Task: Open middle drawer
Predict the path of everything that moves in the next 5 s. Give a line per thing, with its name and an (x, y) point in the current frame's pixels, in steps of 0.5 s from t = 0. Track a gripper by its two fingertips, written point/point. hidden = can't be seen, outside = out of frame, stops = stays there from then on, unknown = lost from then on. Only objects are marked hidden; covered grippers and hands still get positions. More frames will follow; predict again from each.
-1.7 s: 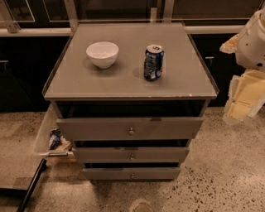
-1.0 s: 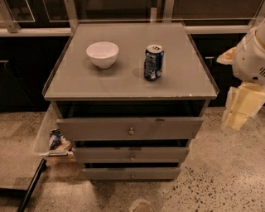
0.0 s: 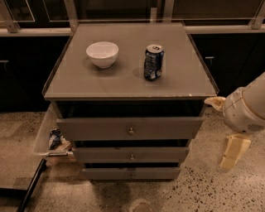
robot gripper: (205, 101)/(224, 170) (202, 106)/(222, 174) (200, 111)/(220, 178) (189, 123)/(205, 184) (182, 134)/(193, 190) (181, 135)/(191, 191) (176, 136)/(186, 190) (171, 137)/(179, 190) (168, 139)/(176, 190) (164, 142)/(170, 192) (161, 144)/(167, 191)

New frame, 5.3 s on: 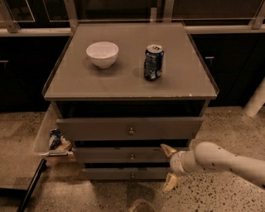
robot gripper: (161, 145)/(166, 190) (161, 145)/(166, 190) (162, 145)/(166, 188) (161, 143)/(164, 185) (160, 141)/(162, 182) (159, 140)/(161, 182) (161, 138)/(159, 176) (160, 139)/(159, 174) (159, 142)/(158, 168) (158, 145)/(156, 162) (157, 147)/(156, 160)

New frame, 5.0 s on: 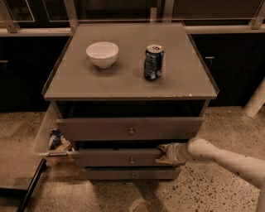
gray wooden drawer: (130, 154) (130, 154) (130, 155) (130, 156) (130, 157) (130, 157) (130, 158) (130, 160) stops
robot gripper: (157, 147)/(156, 160) (157, 147)/(156, 161) (157, 148)/(156, 161) (158, 151)/(157, 164) (158, 152)/(157, 165) (157, 152)/(157, 166) (158, 153)/(157, 166) (158, 156)/(157, 171) (159, 157)/(158, 172) stops

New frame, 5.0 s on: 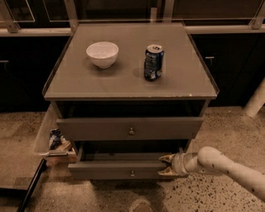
gray wooden drawer: (130, 161) (130, 163) (130, 166) (130, 166) (130, 166) (130, 167) (130, 167) (129, 169) stops
robot gripper: (159, 159)/(158, 173) (161, 160)/(160, 180) (163, 170)/(162, 185) (163, 170)/(162, 185) (163, 170)/(162, 185) (163, 170)/(163, 189) (163, 168)/(165, 200) (163, 174)/(164, 196) (164, 179)/(164, 193) (164, 179)/(164, 193) (164, 179)/(165, 198)

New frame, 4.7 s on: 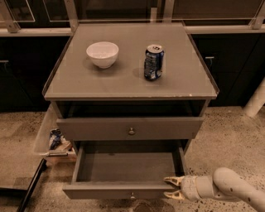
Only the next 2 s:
robot gripper: (164, 179)/(164, 193) (164, 179)/(166, 200) (165, 172)/(172, 207) (167, 163)/(179, 210) (173, 157)/(186, 209)

